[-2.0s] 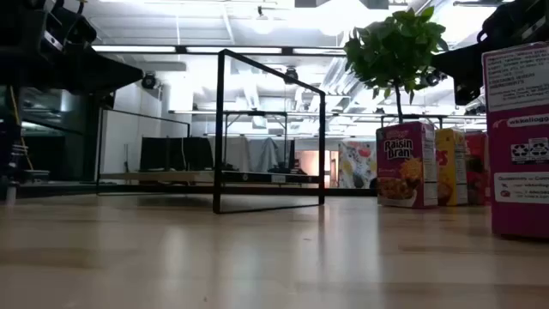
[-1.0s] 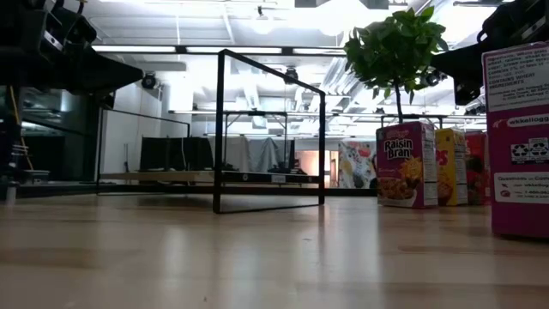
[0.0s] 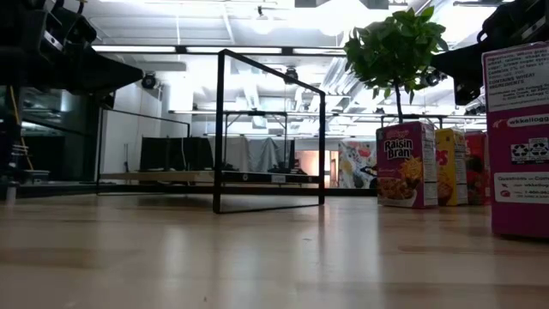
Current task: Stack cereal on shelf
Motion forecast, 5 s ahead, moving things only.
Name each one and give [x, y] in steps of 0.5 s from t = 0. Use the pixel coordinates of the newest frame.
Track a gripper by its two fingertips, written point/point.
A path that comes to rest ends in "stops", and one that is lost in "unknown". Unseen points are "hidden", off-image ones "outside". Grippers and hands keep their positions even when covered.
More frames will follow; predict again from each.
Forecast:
yellow Corn Pops box: [446, 167] [446, 167] [446, 167] [446, 167] [446, 167] [446, 167] [446, 167] [447, 167] [385, 121] [306, 64] [274, 92]
robot's right gripper: [430, 63]/[430, 63] [430, 63]/[430, 63] [430, 63]/[430, 63] [423, 15]/[422, 17] [413, 76]/[428, 89] [425, 125]/[447, 128] [426, 150]/[447, 147] [430, 152]/[442, 150] [383, 99]/[389, 100] [307, 50]/[312, 55] [272, 75]/[278, 78]

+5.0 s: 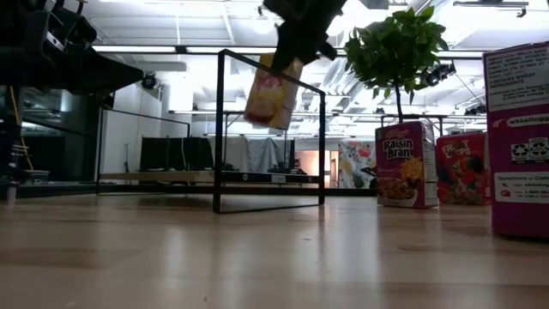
yellow Corn Pops box: [274, 92] [273, 117] [274, 123] [278, 133] stops
robot's right gripper: [272, 75]/[278, 78] [269, 99]/[276, 102] [269, 108]/[277, 110] [264, 109]/[280, 114] [262, 106]/[278, 112] [259, 102]/[275, 111] [259, 103]/[275, 111] [259, 102]/[276, 111] [258, 103]/[280, 112] [259, 79]/[281, 92] [304, 70]/[317, 75]

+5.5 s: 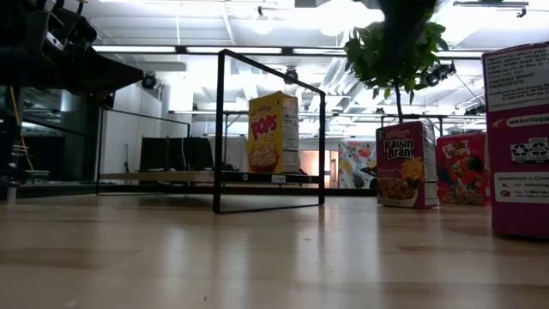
robot's right gripper: [387, 68]/[390, 74] outside outside outside outside outside outside outside outside outside outside

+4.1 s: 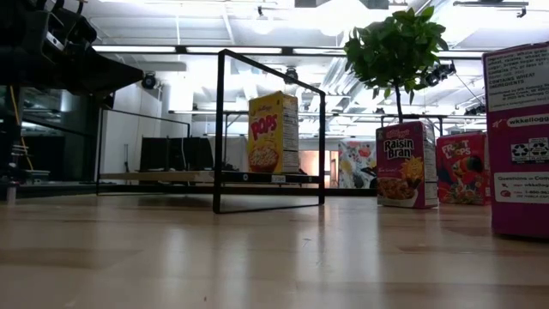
yellow Corn Pops box: [274, 133] [274, 133] [274, 133] [277, 134] [282, 135] [287, 136] [296, 157] [320, 185] [325, 191] stops
yellow Corn Pops box: hidden hidden hidden hidden hidden [252, 91] [251, 88] [261, 110] [265, 131] stops
robot's right gripper: outside outside outside outside [223, 8]/[229, 14] [246, 79]/[255, 84] [247, 80]/[257, 85] [260, 99]/[269, 101] [261, 129]/[271, 130] [262, 131]/[273, 132] [255, 123]/[274, 126]

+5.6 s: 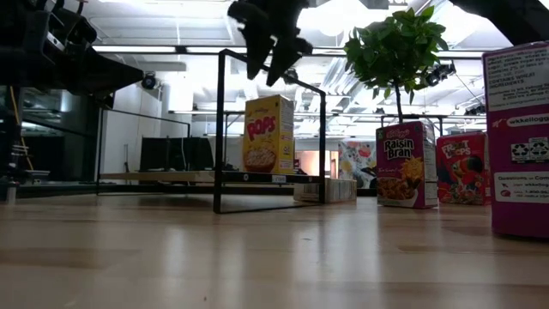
robot's right gripper: [251, 80]/[268, 85] [302, 50]/[312, 55] [414, 49]/[420, 58] [392, 94]/[403, 106] [379, 120]/[391, 126] [383, 122]/[396, 129] [379, 127]/[394, 132] [379, 120]/[396, 125] [381, 116]/[398, 122] [375, 136]/[393, 137] [366, 120]/[384, 123]

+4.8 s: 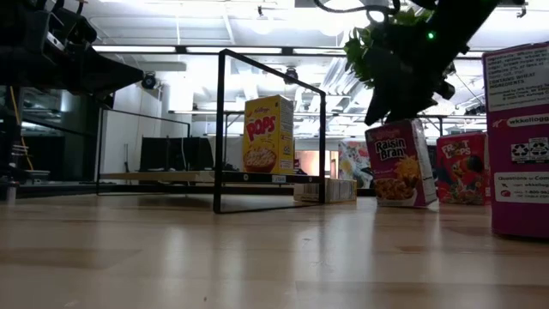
purple Raisin Bran box: [401, 164] [403, 165] [403, 165] [404, 165] [404, 165] [404, 165] [403, 160] [398, 134] [349, 40] [274, 75] [221, 104]
robot's right gripper: [368, 124]/[385, 128] [368, 120]/[384, 122] [371, 120]/[389, 123] [379, 107]/[401, 112] [387, 127]/[409, 129] [384, 147]/[406, 152] [390, 153]/[404, 156] [390, 136]/[398, 139] outside [228, 44]/[237, 49] [213, 100]/[224, 104]

